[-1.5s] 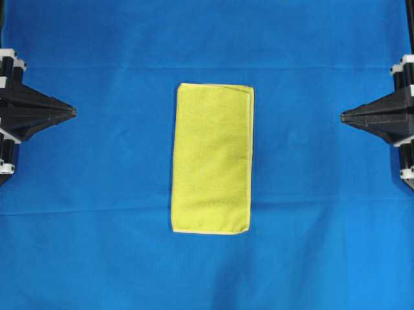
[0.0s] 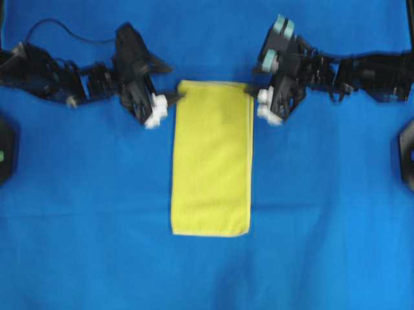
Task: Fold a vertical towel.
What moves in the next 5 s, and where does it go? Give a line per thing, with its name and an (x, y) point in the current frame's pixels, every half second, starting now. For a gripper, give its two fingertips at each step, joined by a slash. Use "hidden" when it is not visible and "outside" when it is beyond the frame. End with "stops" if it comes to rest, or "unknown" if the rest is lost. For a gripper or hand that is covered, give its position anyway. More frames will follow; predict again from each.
yellow towel: (212, 159) (212, 157) (212, 156) (218, 143) (221, 129) (222, 143) (222, 161) (222, 165) stops
robot's left gripper: (174, 68)/(188, 98) (183, 73)/(192, 90) (189, 83)/(191, 88) (190, 64)/(193, 69) (190, 54)/(193, 59) (190, 87)/(191, 93) (192, 153)/(192, 159) (192, 178)/(192, 184) (195, 172)/(193, 197) (185, 183)/(179, 214) (153, 150)/(146, 187)
robot's right gripper: (242, 98)/(254, 66) (240, 102)/(249, 77) (241, 100)/(245, 88) (246, 74)/(251, 62) (248, 64)/(253, 52) (256, 91)/(260, 78) (260, 155)/(261, 141) (255, 177)/(256, 164) (257, 197)/(258, 162) (265, 214)/(261, 180) (291, 194)/(284, 153)

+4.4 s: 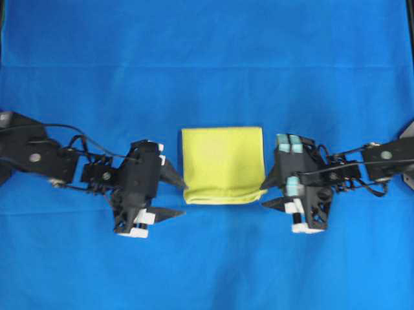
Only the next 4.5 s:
robot's left gripper: (188, 184)/(183, 215) (162, 158)/(156, 194) (93, 113)/(86, 153) (51, 106)/(47, 142) stops
robot's right gripper: (264, 214)/(261, 182) (283, 200)/(276, 160) (338, 155)/(333, 111) (364, 134)/(364, 95) stops

